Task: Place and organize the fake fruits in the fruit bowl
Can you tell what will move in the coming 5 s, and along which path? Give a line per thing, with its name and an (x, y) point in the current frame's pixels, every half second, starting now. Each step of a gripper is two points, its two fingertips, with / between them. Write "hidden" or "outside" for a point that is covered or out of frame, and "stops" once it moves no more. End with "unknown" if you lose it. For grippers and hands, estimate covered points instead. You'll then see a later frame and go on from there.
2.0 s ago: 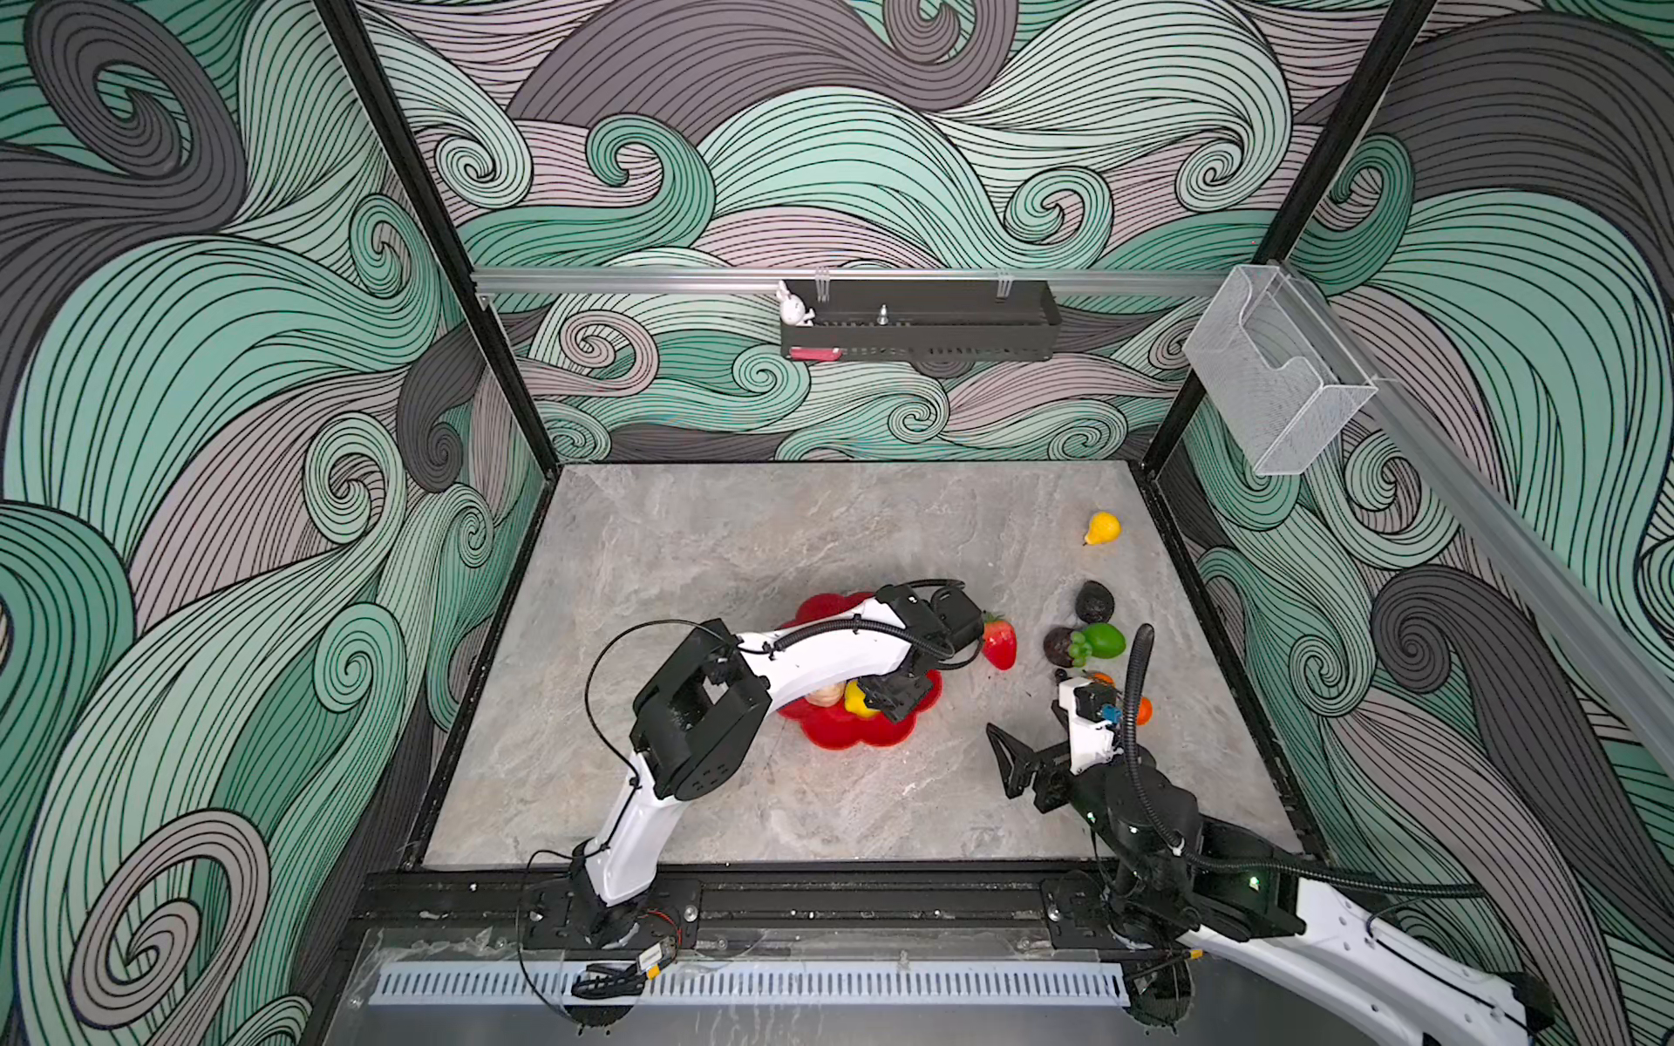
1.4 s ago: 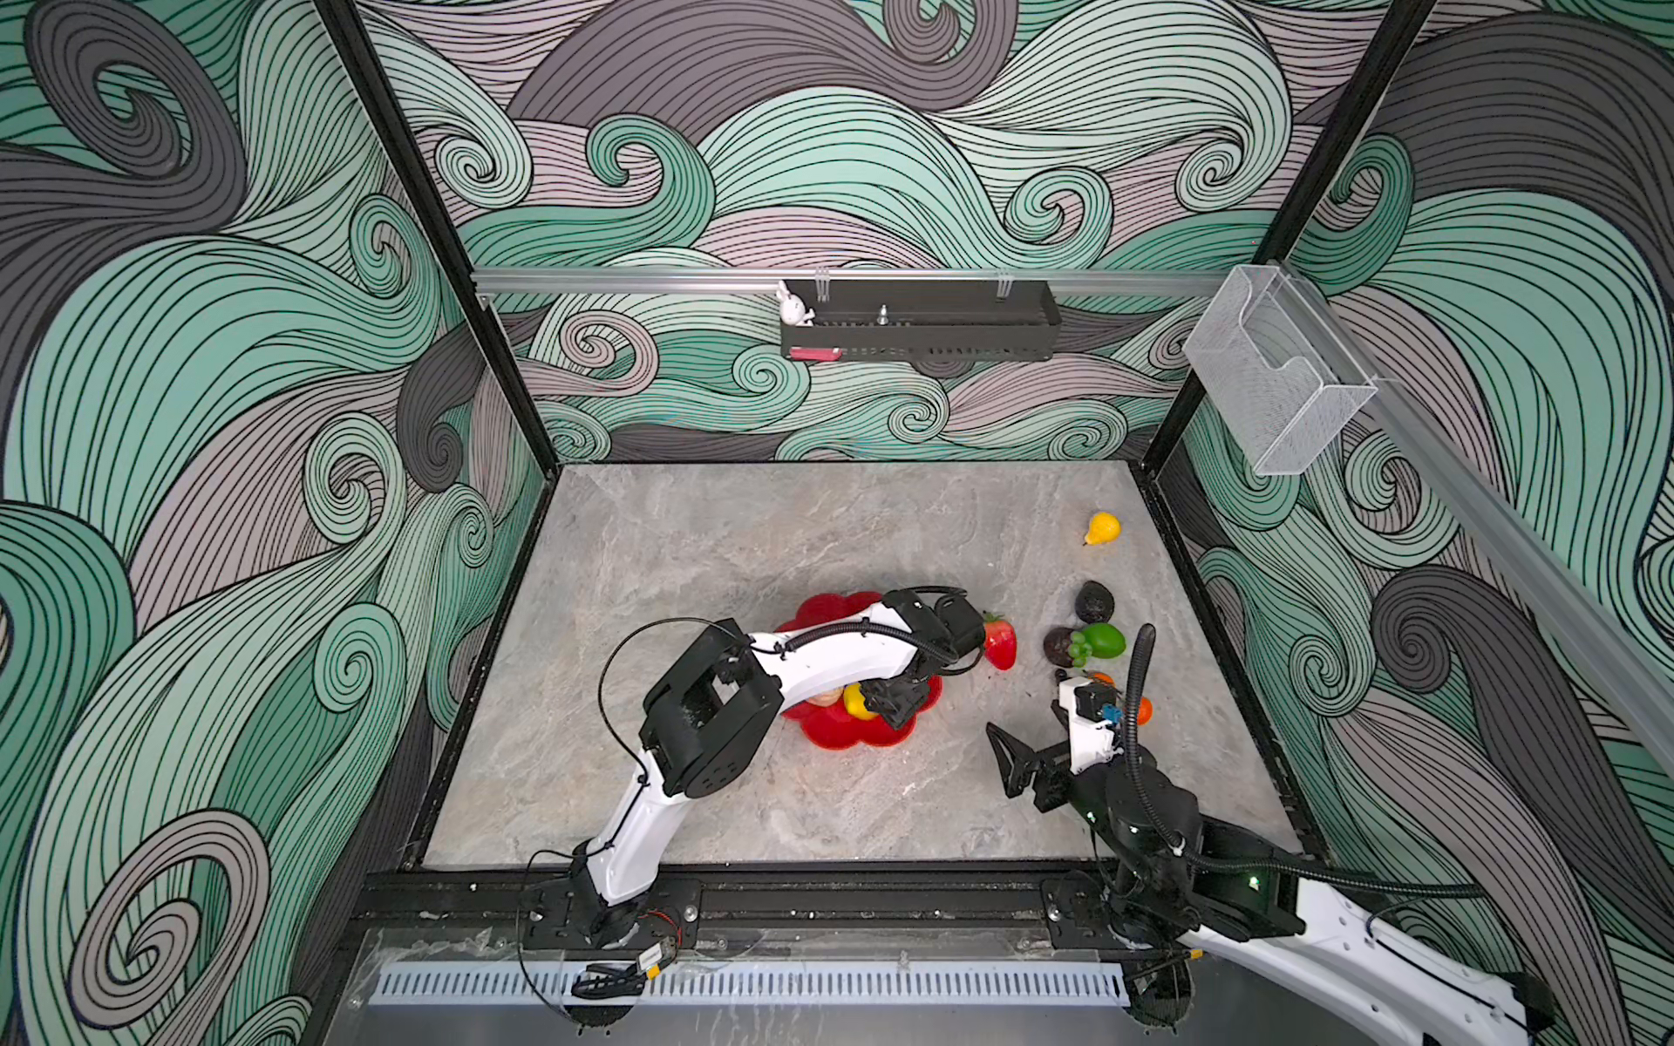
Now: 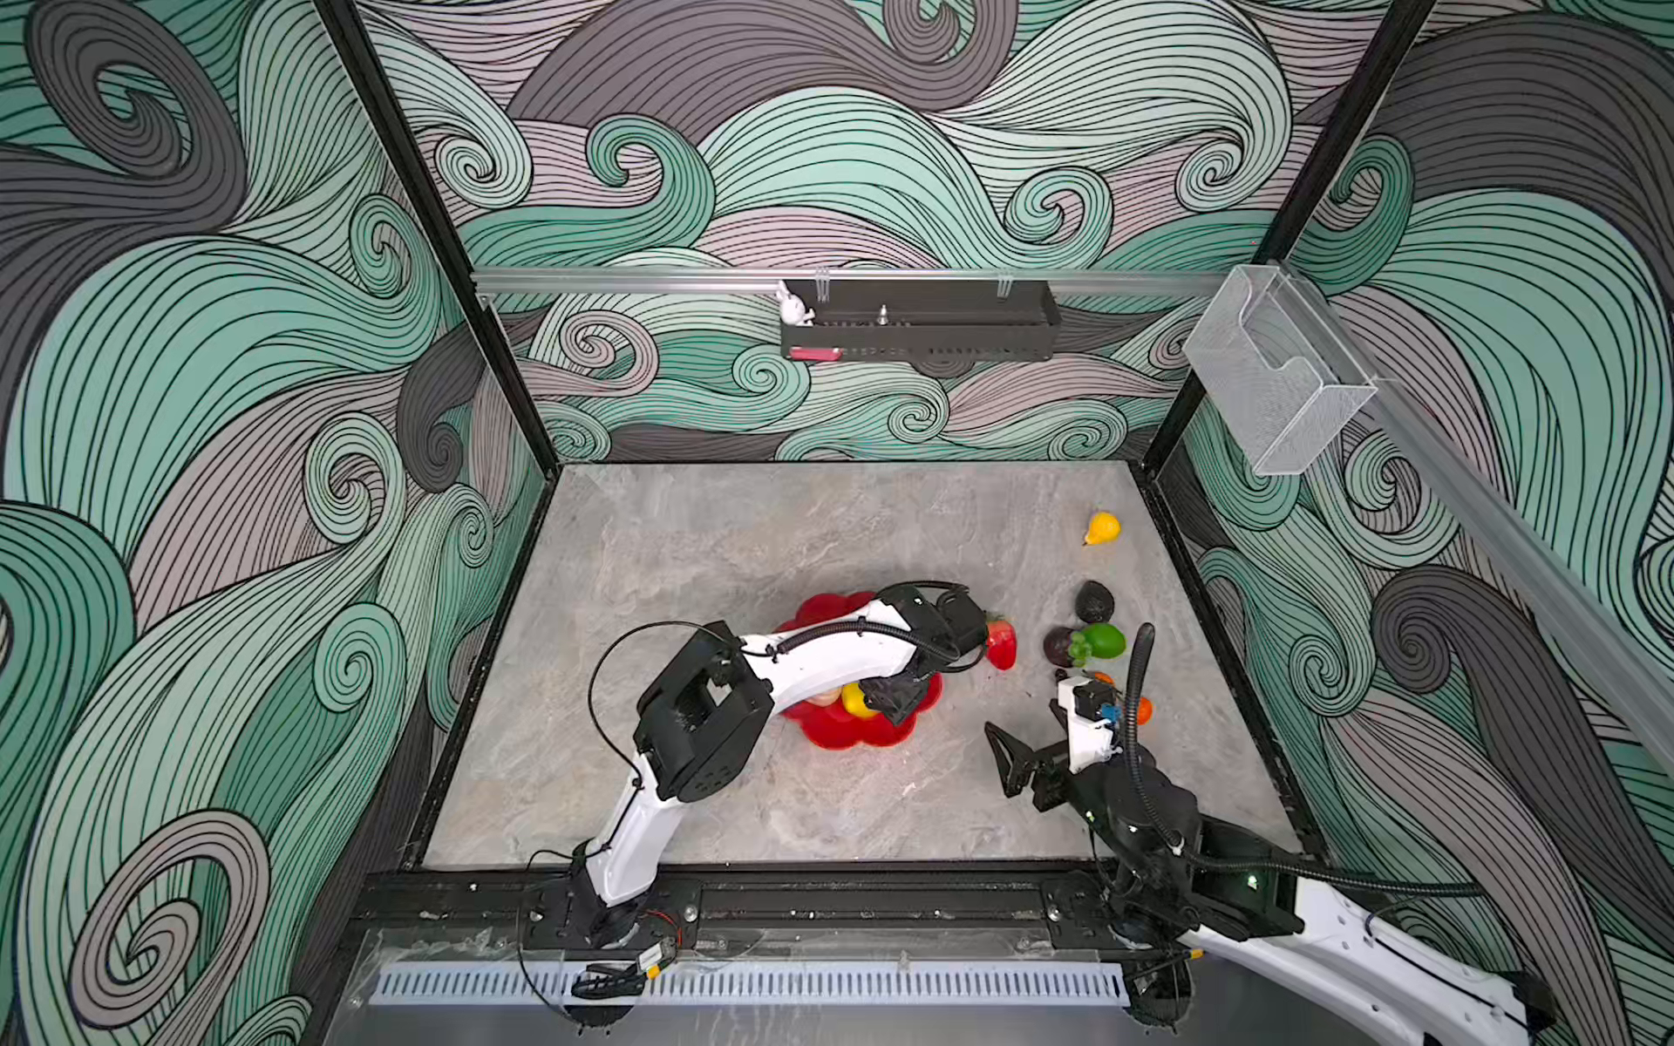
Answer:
dark avocado: (1093, 601) (1093, 601) hidden hidden (1093, 601) (1093, 601) (1093, 601) (1090, 585) (1053, 574) (985, 617) (942, 656)
robot's left gripper: (848, 662)/(885, 701) (854, 654)/(898, 693) (785, 640)/(844, 672) (697, 696)/(758, 713) (722, 702)/(779, 729) (726, 699)/(783, 726) (727, 699)/(785, 726) (733, 700)/(790, 729) (750, 699)/(806, 731) (798, 680)/(852, 716) (857, 645)/(913, 666)
robot's right gripper: (988, 726)/(1048, 704) (995, 721)/(1059, 702) (1032, 640)/(1108, 647) (1055, 600)/(1119, 620) (1073, 595)/(1126, 619) (1072, 590)/(1121, 609) (1075, 597)/(1112, 611) (1076, 589)/(1108, 602) (1046, 568)/(1071, 587) (971, 611)/(989, 619) (931, 673)/(949, 664)

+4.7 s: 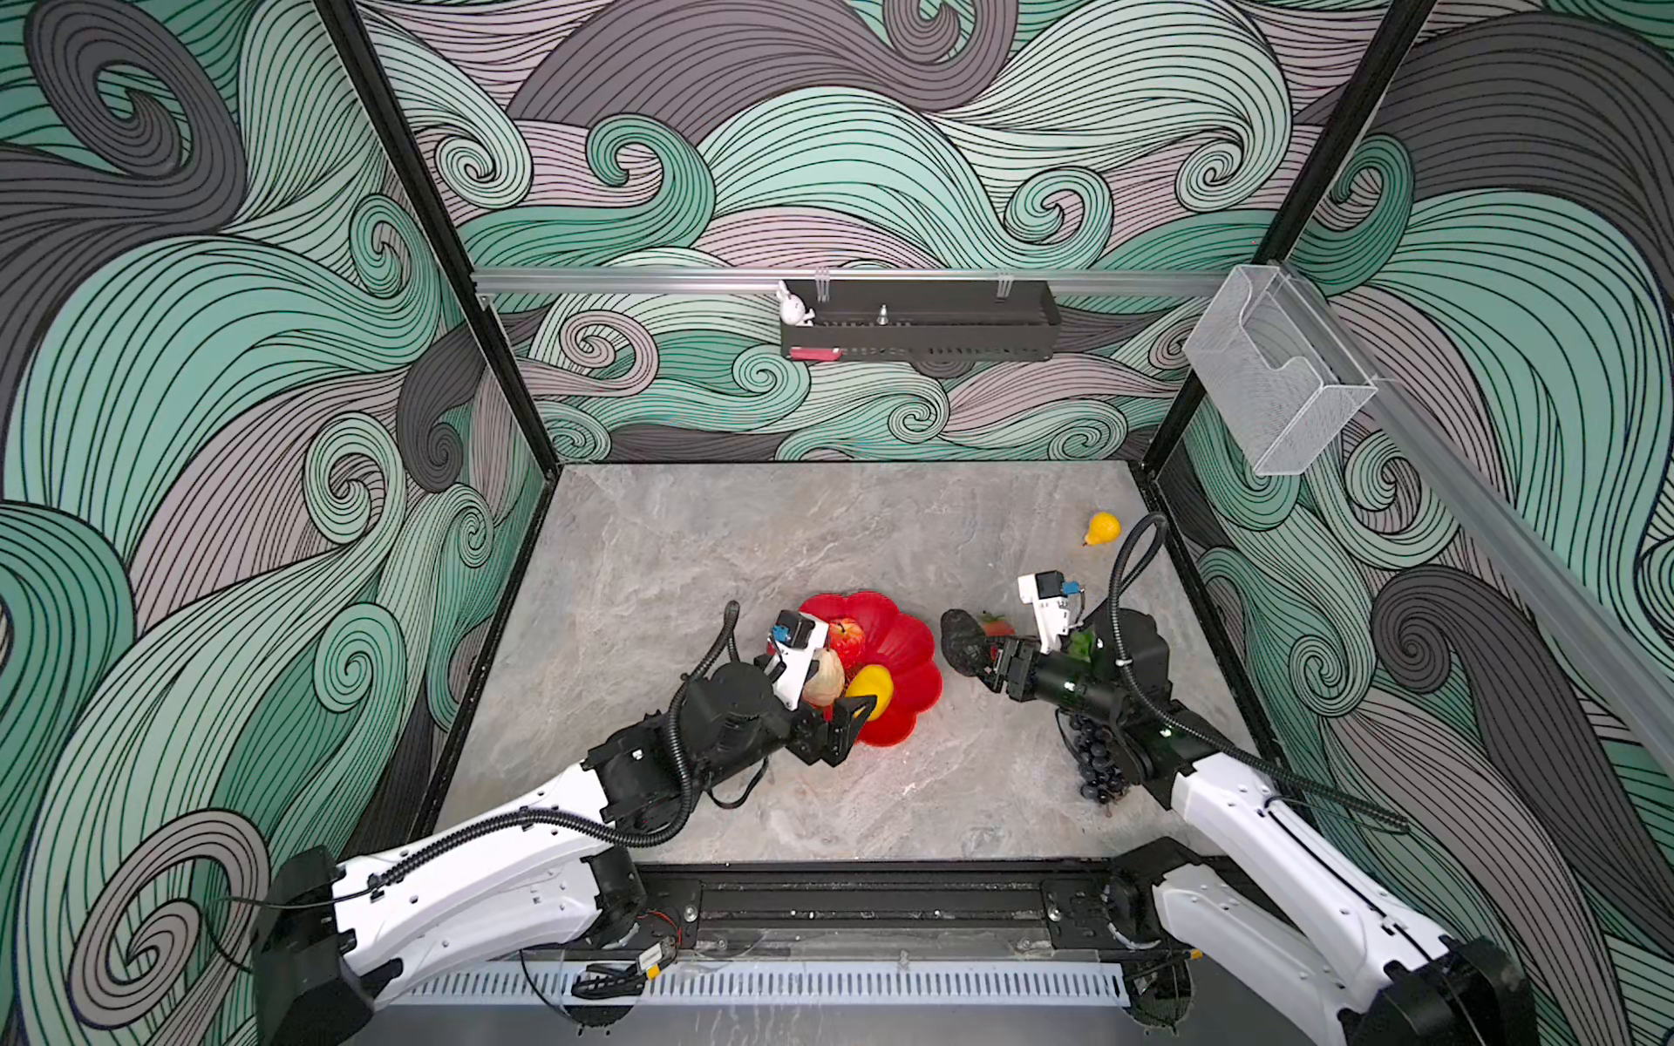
dark avocado: (963, 641) (923, 669) (900, 690) (895, 696) (894, 693) (892, 654) hidden hidden hidden (887, 656) (887, 657)
robot's left gripper: (819, 665)/(873, 698) (864, 663)/(921, 675) (874, 680)/(924, 685) (882, 688)/(918, 691) (887, 686)/(914, 689) (872, 640)/(901, 648) (885, 613)/(913, 624) (886, 614)/(911, 626) (875, 623)/(899, 635) stops
robot's right gripper: (951, 645)/(969, 645) (916, 683)/(935, 668) (888, 706)/(909, 682) (883, 709)/(906, 684) (879, 707)/(909, 676) (923, 704)/(979, 666) (970, 725)/(1030, 700) stops

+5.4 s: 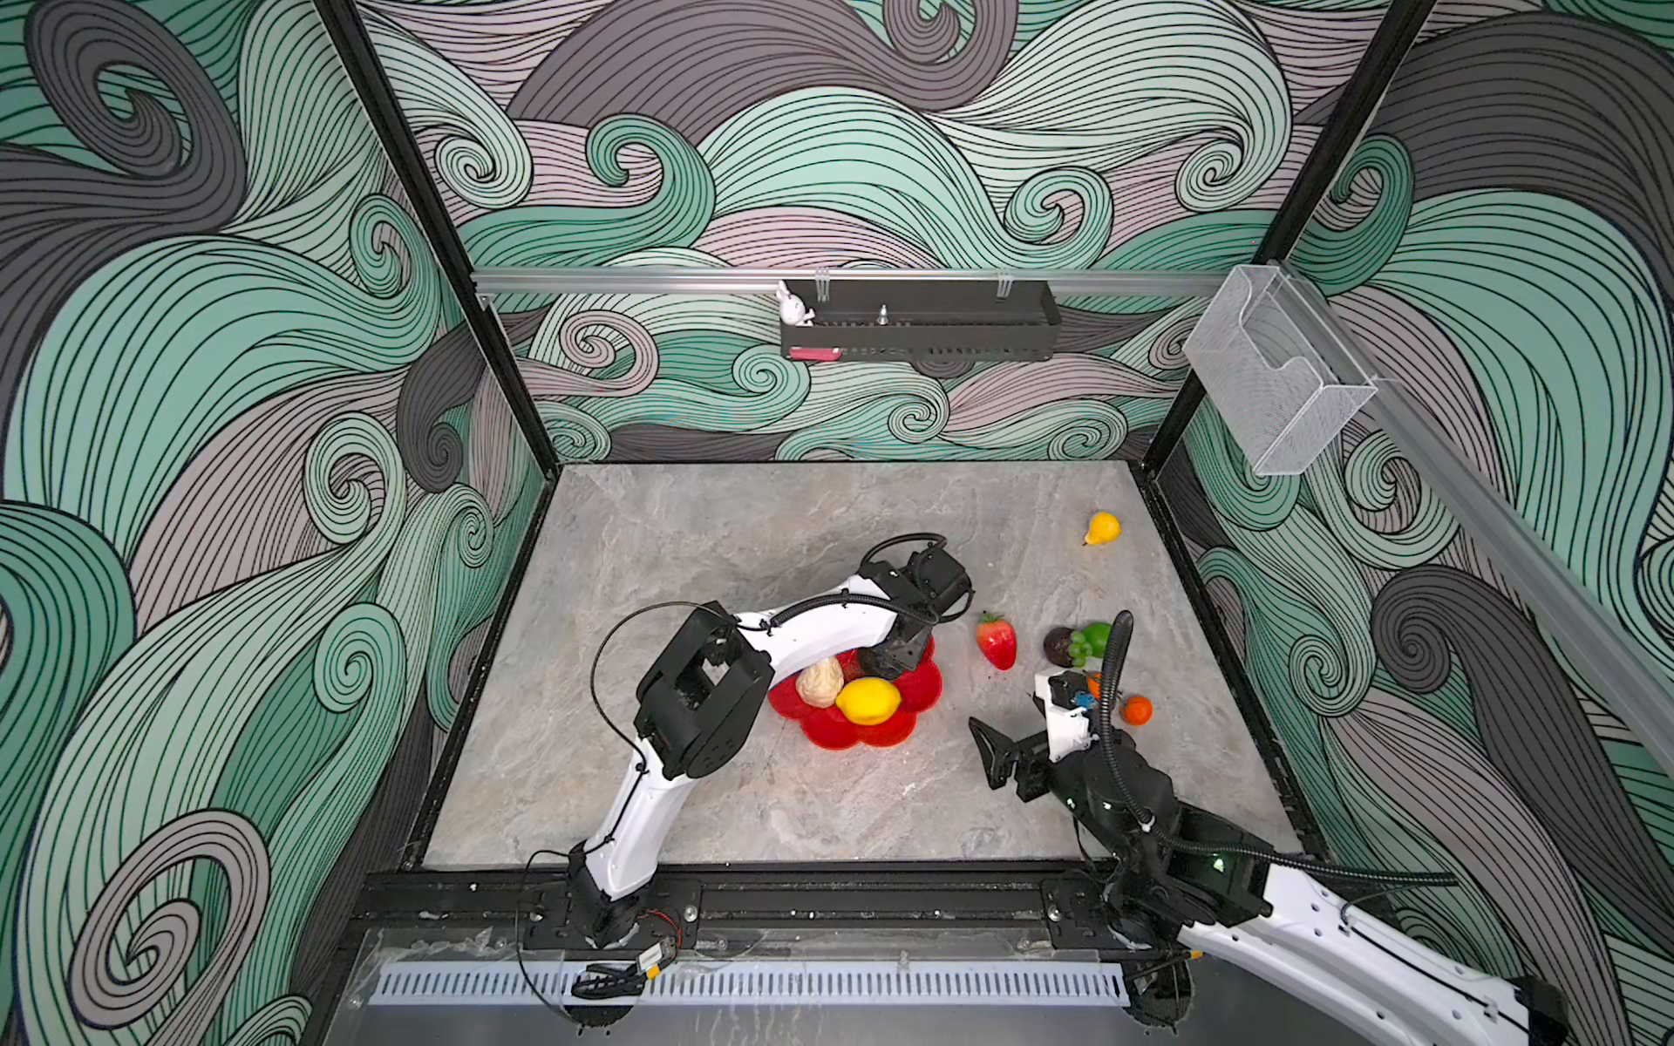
robot's left gripper: (863, 626)/(900, 645) (864, 620)/(907, 642) (862, 642)/(902, 668) (762, 649)/(813, 669) (694, 685)/(752, 699) (700, 684)/(757, 699) stops
robot's right gripper: (972, 721)/(1031, 698) (971, 721)/(1031, 698) (973, 720)/(1034, 699) (1015, 648)/(1084, 653) (1055, 637)/(1106, 657) (1085, 641)/(1110, 655) (1082, 640)/(1094, 648) (1079, 642)/(1090, 650) (1074, 652)/(1085, 661) (1072, 645)/(1078, 650) (1073, 643)/(1076, 645)

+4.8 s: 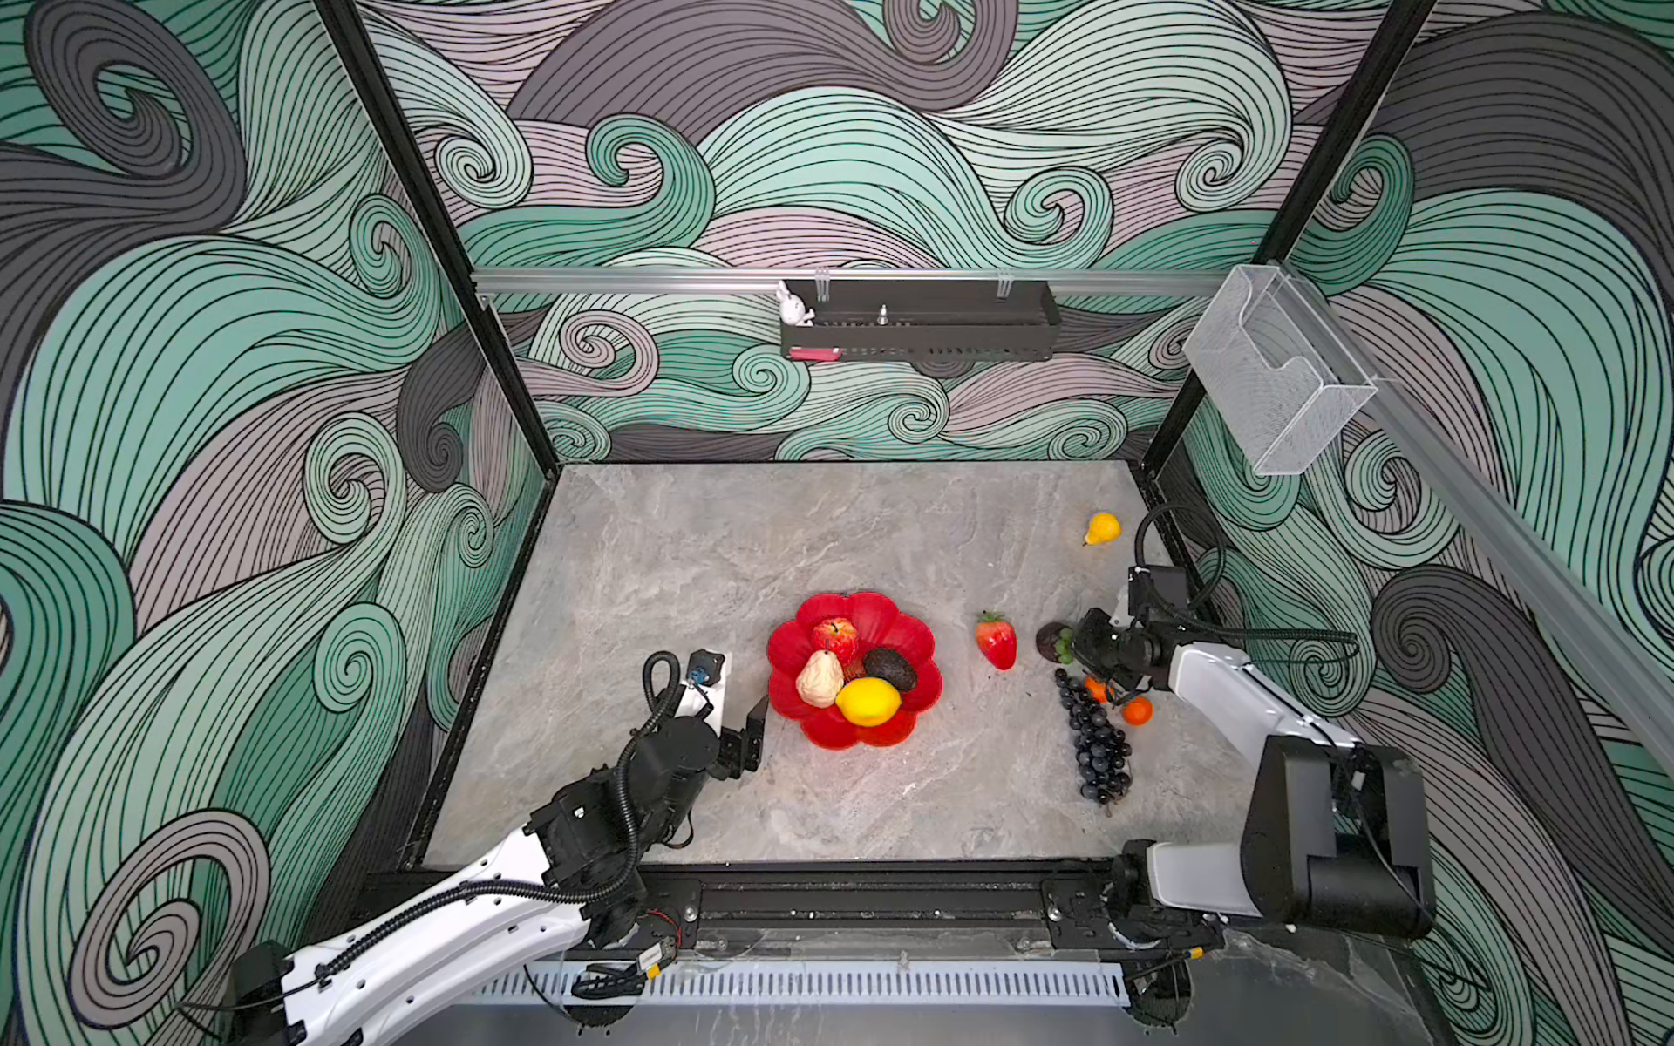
purple mangosteen with green cap: (1054, 641) (1024, 630) (959, 613) (901, 613) (879, 617) (876, 623) (868, 631) stops
robot's right gripper: (1073, 645)/(1076, 648) (1052, 637)/(1055, 639) (979, 609)/(983, 609) (911, 605)/(914, 604) (889, 606)/(892, 604) (889, 610)/(892, 608) (875, 620)/(878, 617) (872, 626)/(875, 623) (865, 631)/(877, 619) (887, 617)/(906, 601) (1018, 613)/(1066, 605)

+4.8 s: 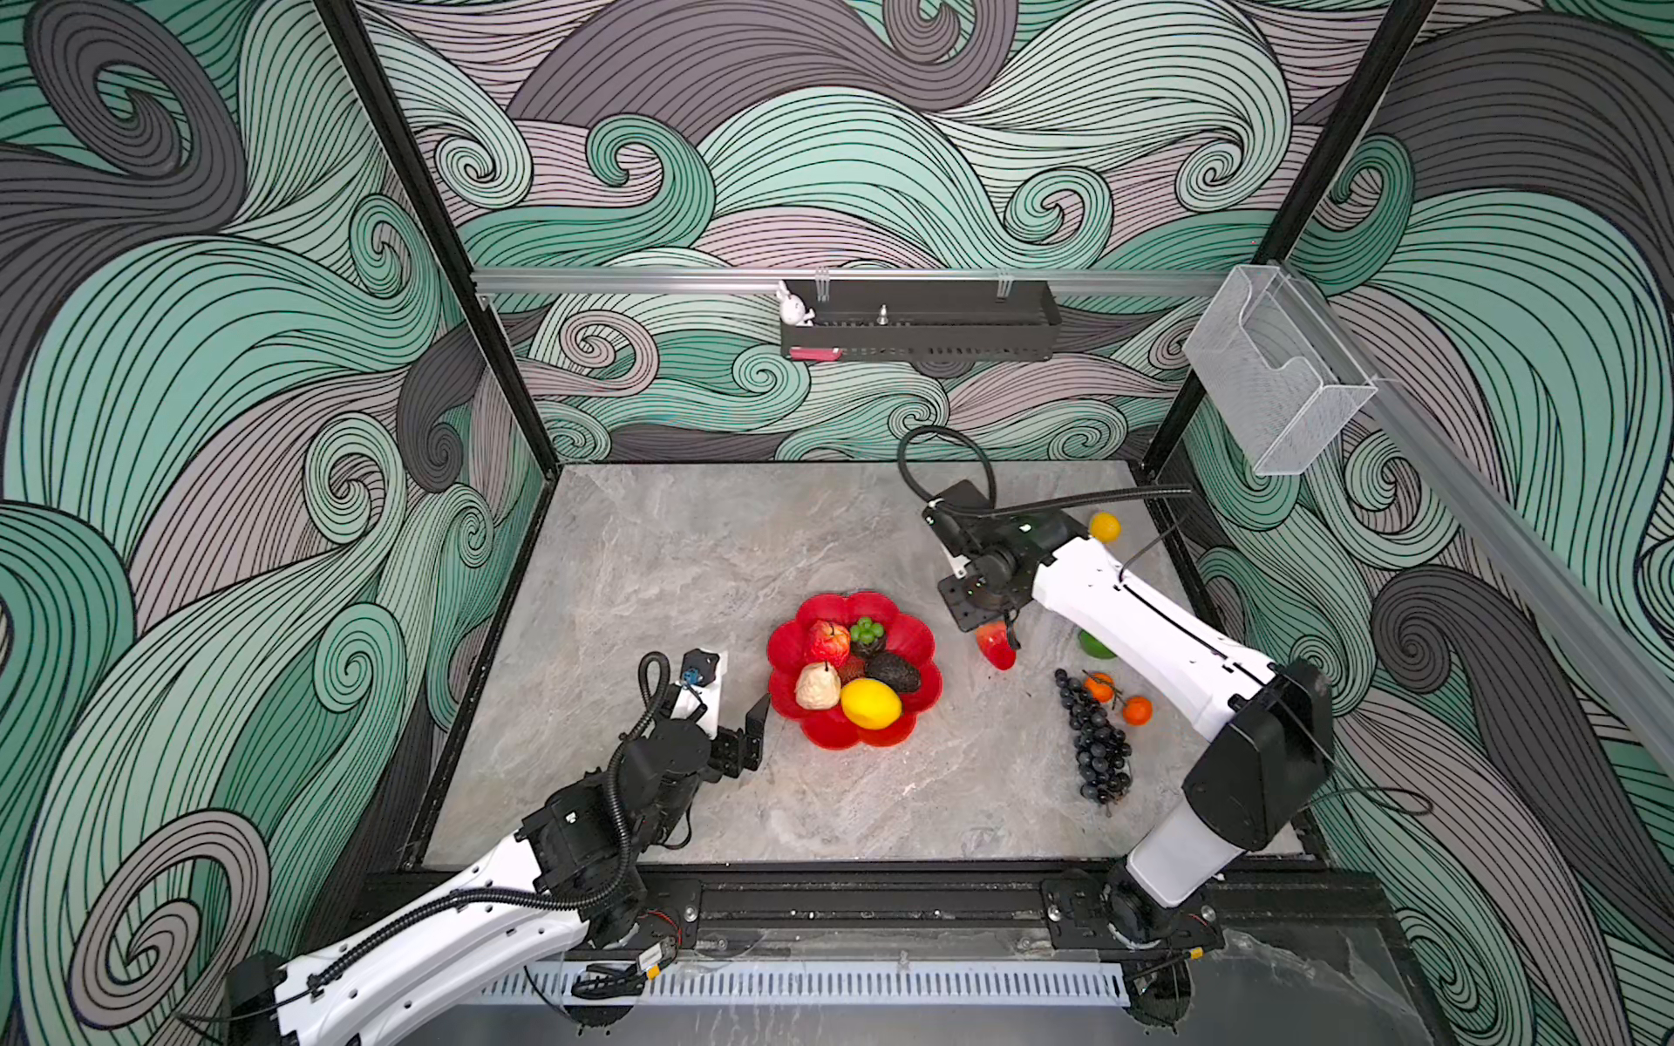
green lime: (1101, 641) (1101, 641) (1101, 641) (1100, 639) (1097, 632) hidden hidden (929, 664) (921, 674) (904, 680) (891, 683)
robot's left gripper: (708, 679)/(769, 697) (700, 678)/(764, 696) (699, 678)/(764, 696) (700, 678)/(765, 697) (700, 679)/(766, 697) (701, 680)/(766, 699) (703, 680)/(769, 700) (721, 682)/(787, 698) (761, 653)/(822, 656) (832, 665)/(882, 665) (857, 678)/(895, 679)
robot's right gripper: (963, 610)/(993, 596) (1054, 619)/(1115, 628) (1071, 608)/(1122, 643) (1075, 617)/(1119, 658) (1069, 608)/(1108, 643) (1071, 620)/(1103, 646) (1067, 610)/(1089, 628) (944, 649)/(967, 647) (902, 679)/(923, 666) (889, 693)/(909, 675) (874, 703)/(892, 682)

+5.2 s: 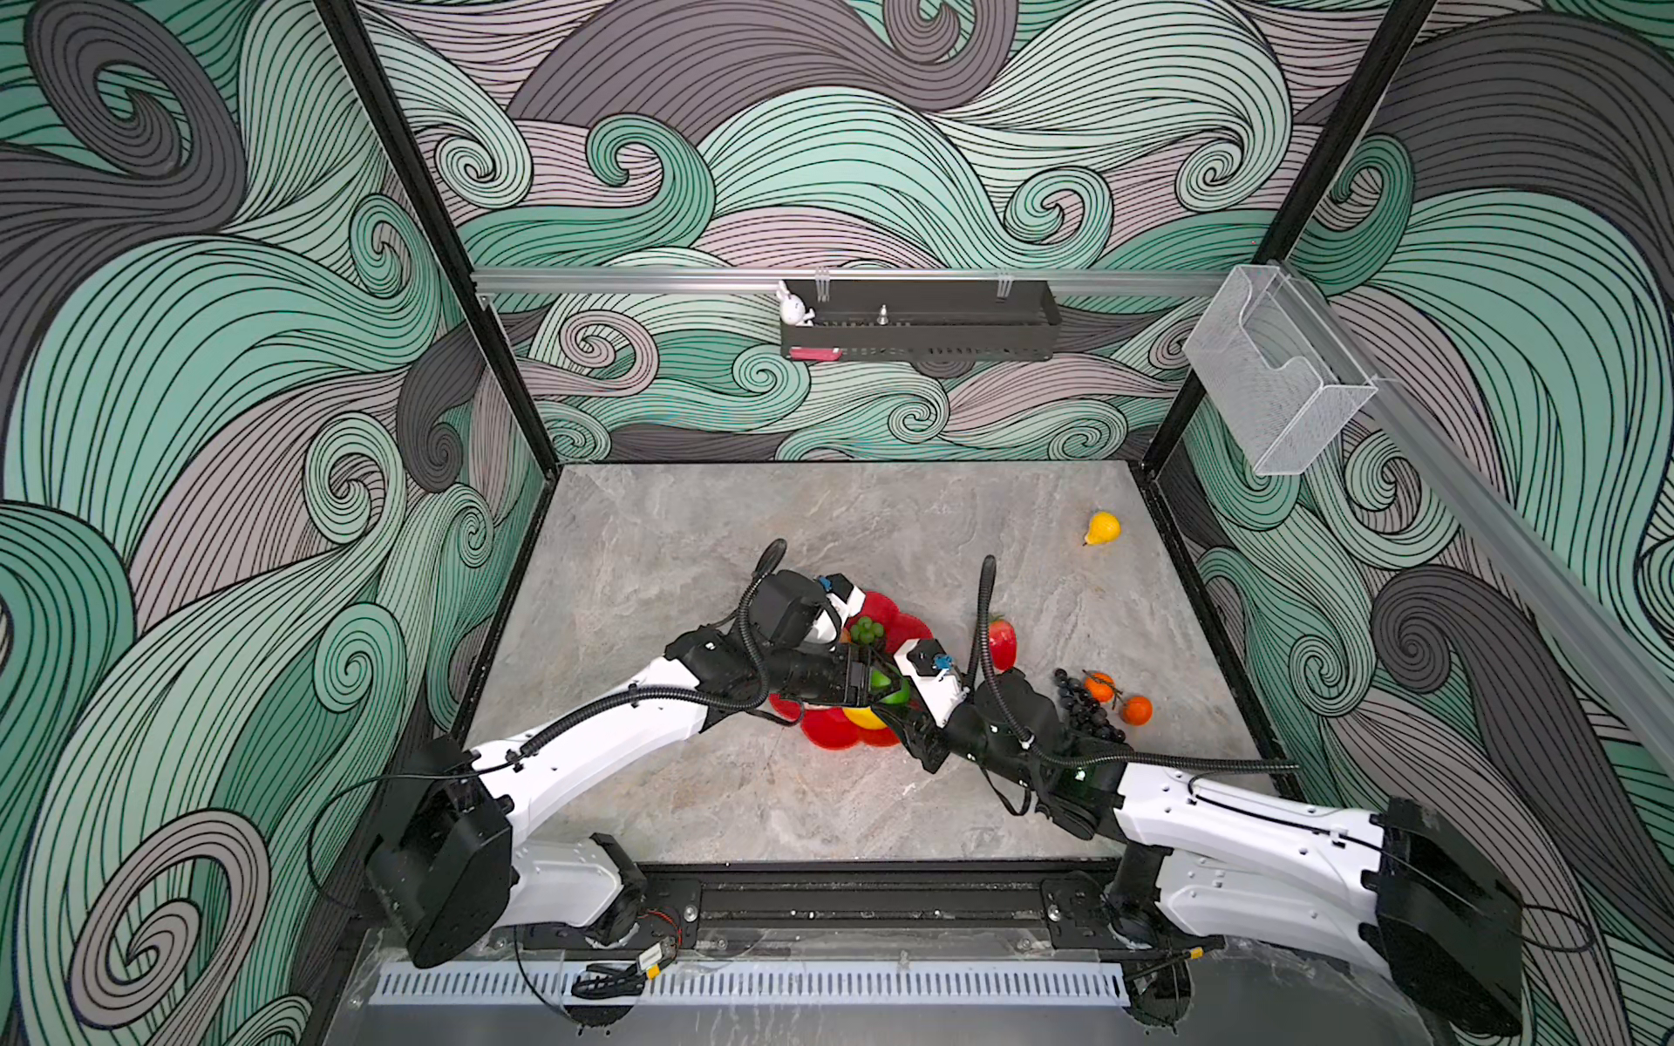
green lime: (887, 685) (884, 685) hidden hidden (786, 645) stops
robot's left gripper: (866, 685)/(898, 685) (873, 684)/(896, 685) (780, 621)/(807, 622) (762, 628)/(789, 626) (776, 642)/(804, 638) (774, 647)/(810, 641) (755, 637)/(798, 629) (690, 680)/(740, 671) (682, 690)/(736, 688) stops
robot's right gripper: (872, 705)/(890, 683) (869, 707)/(896, 677) (908, 680)/(966, 644) (919, 675)/(979, 646) (918, 678)/(977, 648) (918, 677)/(978, 648) (948, 660)/(1010, 645) (985, 644)/(1048, 646) (971, 635)/(1027, 639) (972, 644)/(1019, 646) (977, 647)/(1012, 647)

